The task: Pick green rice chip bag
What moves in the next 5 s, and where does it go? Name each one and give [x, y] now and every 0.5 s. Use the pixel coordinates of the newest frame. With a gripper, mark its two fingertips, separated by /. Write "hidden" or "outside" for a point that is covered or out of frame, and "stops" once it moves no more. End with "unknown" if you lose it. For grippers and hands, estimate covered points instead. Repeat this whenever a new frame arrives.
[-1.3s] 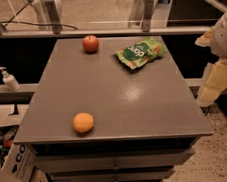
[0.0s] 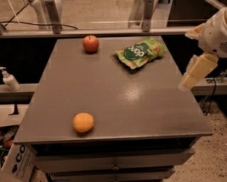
robot gripper: [182, 88]/[186, 35] [174, 80]/[180, 33] [165, 73]/[173, 34] [162, 72]/[172, 34] [158, 70]/[169, 35] [153, 66]/[166, 36] [150, 63]/[164, 38] [148, 61]/[162, 39] [145, 60]/[157, 42] [146, 59]/[152, 46] [146, 58]/[149, 51]

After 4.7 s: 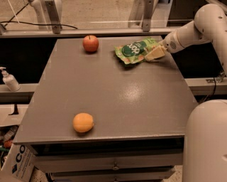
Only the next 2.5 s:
green rice chip bag: [138, 50] [136, 51] [134, 53] [131, 47] [128, 42] [126, 38]
robot gripper: [146, 59]/[151, 48] [146, 57]/[149, 50] [146, 53]/[148, 48] [144, 48]/[146, 43] [142, 43]/[144, 38] [141, 40]/[143, 34]

